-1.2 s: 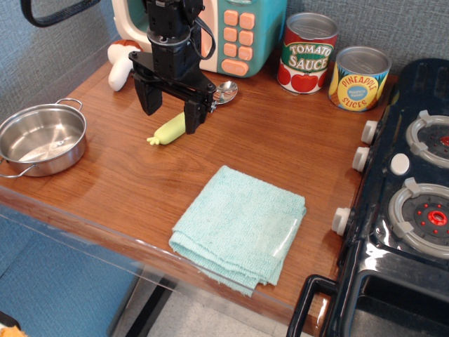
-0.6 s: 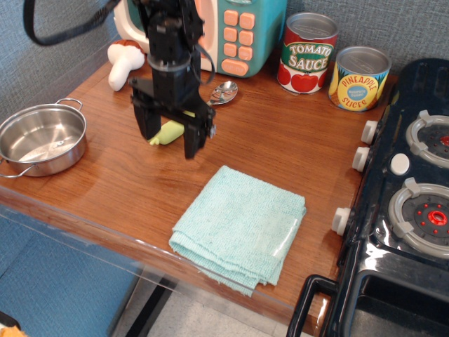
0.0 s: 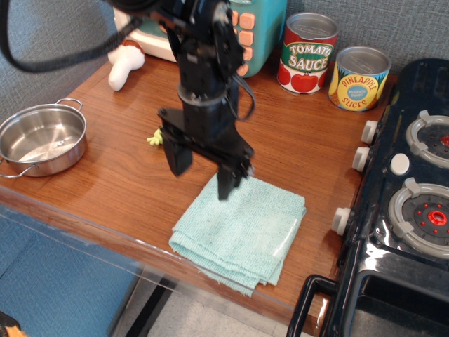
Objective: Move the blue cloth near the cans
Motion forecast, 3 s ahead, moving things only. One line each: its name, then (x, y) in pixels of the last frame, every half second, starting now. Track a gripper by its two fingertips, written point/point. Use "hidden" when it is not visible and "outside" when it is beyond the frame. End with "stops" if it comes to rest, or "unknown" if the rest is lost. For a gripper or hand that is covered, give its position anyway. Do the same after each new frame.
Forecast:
folded light blue cloth: (240, 227) (242, 224) (254, 206) (265, 188) (278, 163) (287, 139) (289, 130)
black robot gripper: (178, 173)/(223, 198) (194, 211)/(238, 241) (209, 196)/(252, 222) (223, 180)/(266, 203) (239, 159)/(281, 178) (250, 138)/(291, 154) (253, 129)/(294, 144)

